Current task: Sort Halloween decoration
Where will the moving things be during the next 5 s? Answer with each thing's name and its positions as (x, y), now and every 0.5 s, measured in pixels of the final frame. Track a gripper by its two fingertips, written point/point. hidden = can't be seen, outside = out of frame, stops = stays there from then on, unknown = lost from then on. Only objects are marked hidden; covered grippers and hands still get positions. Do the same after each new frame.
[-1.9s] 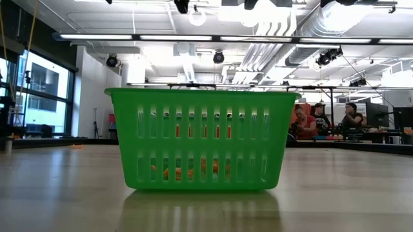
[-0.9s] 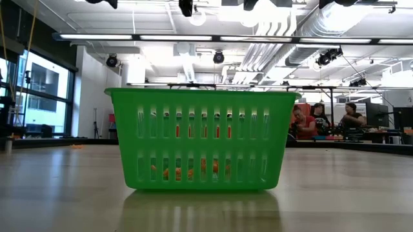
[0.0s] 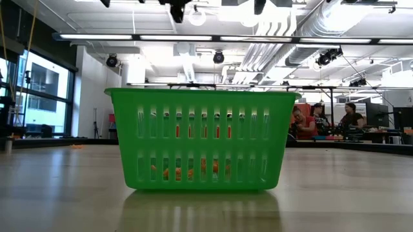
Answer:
small orange Halloween decoration: hidden hidden (191, 31) hidden (206, 128) (201, 146) (195, 163) (192, 171) stops
robot's left gripper: outside outside (193, 55)/(193, 55) (196, 122)/(196, 122) (193, 136)/(191, 135) (171, 96)/(160, 89) outside outside outside outside (137, 54)/(144, 46)
robot's right gripper: outside outside outside outside/(233, 17) (230, 4)/(233, 21) (230, 4)/(234, 22) outside/(231, 9) stops

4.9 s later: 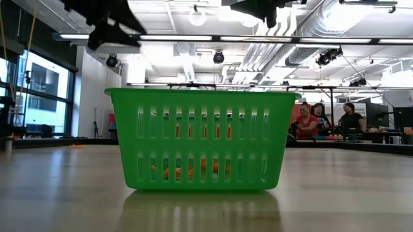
robot's left gripper: (141, 44)/(147, 34) (91, 103)/(97, 105) (76, 129)/(83, 131) (73, 142)/(82, 143) (72, 148)/(79, 148) (98, 130)/(98, 130) (162, 36)/(162, 36) outside outside outside (183, 1)/(183, 1)
robot's right gripper: outside/(231, 8) outside/(231, 12) outside/(232, 14) outside/(232, 14) outside/(232, 15) outside/(232, 15) outside/(232, 16) outside stops

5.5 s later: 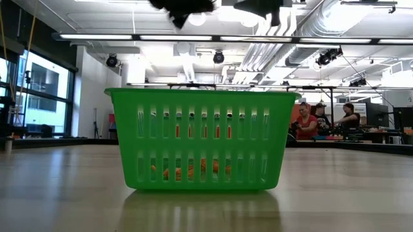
small orange Halloween decoration: hidden hidden hidden (210, 139) (197, 164) stops
robot's left gripper: (210, 9)/(210, 9) (253, 19)/(253, 19) (218, 116)/(217, 116) (212, 138)/(208, 139) (215, 124)/(197, 128) (186, 63)/(175, 57) (162, 21)/(164, 9) (160, 2)/outside outside outside outside
robot's right gripper: outside/(234, 6) (235, 27)/(242, 41) (239, 37)/(248, 48) (239, 39)/(248, 49) (240, 40)/(250, 50) (243, 46)/(252, 55) (245, 49)/(254, 60) outside outside outside outside

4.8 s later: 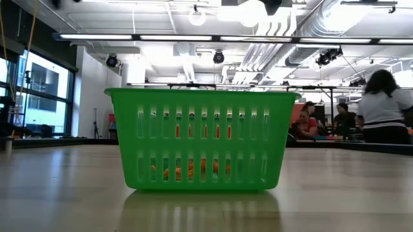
robot's left gripper: (62, 8)/outside outside outside outside outside outside outside outside (54, 75)/(54, 75) outside outside
robot's right gripper: outside outside outside outside outside/(235, 3) outside/(236, 5) outside/(236, 6) outside/(236, 7) outside/(236, 6) outside outside

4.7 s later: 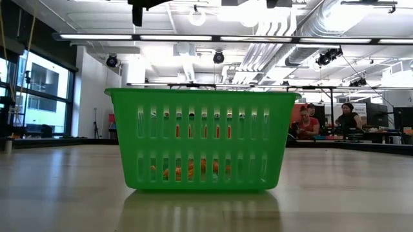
green plastic basket: (203, 139) (203, 139) (203, 139) (203, 139) (203, 139) (203, 139) (203, 139) (203, 139) (203, 139) (200, 138) (194, 138)
small orange Halloween decoration: (192, 171) (192, 171) (192, 171) (192, 171) (192, 171) (192, 171) (192, 171) (192, 171) (192, 171) (190, 171) (182, 171)
small orange Halloween decoration: (196, 165) (196, 165) (196, 165) (196, 165) (196, 165) (196, 165) (196, 165) (196, 165) (196, 165) (194, 165) (188, 165)
small orange Halloween decoration: hidden hidden hidden hidden hidden hidden (188, 8) (208, 24) (211, 54) (198, 99) (192, 135)
robot's left gripper: outside outside outside outside outside outside (185, 9)/(185, 9) (204, 40)/(204, 40) (214, 72)/(214, 72) (198, 132)/(198, 132) (197, 143)/(197, 143)
robot's right gripper: outside outside outside outside/(231, 5) outside/(231, 3) outside/(231, 4) outside/(231, 4) outside outside/(241, 2) outside/(241, 4) outside/(241, 6)

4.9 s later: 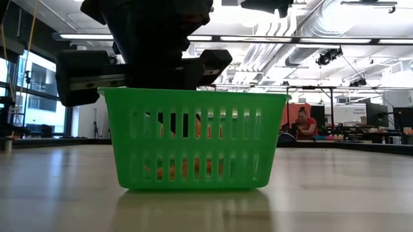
small orange Halloween decoration: (195, 128) (182, 154) (176, 165) (176, 165) (176, 165) (176, 165) (176, 165) (176, 165) (176, 165) (176, 165) (181, 165)
robot's left gripper: (197, 143)/(197, 143) (200, 142)/(194, 145) (204, 130)/(180, 137) (197, 75)/(175, 74) (176, 6)/outside outside outside outside (154, 9)/outside (57, 65)/(54, 63) (116, 139)/(116, 139)
robot's right gripper: outside/(241, 6) outside/(241, 6) outside/(241, 6) outside/(242, 7) outside/(243, 9) outside outside outside outside stops

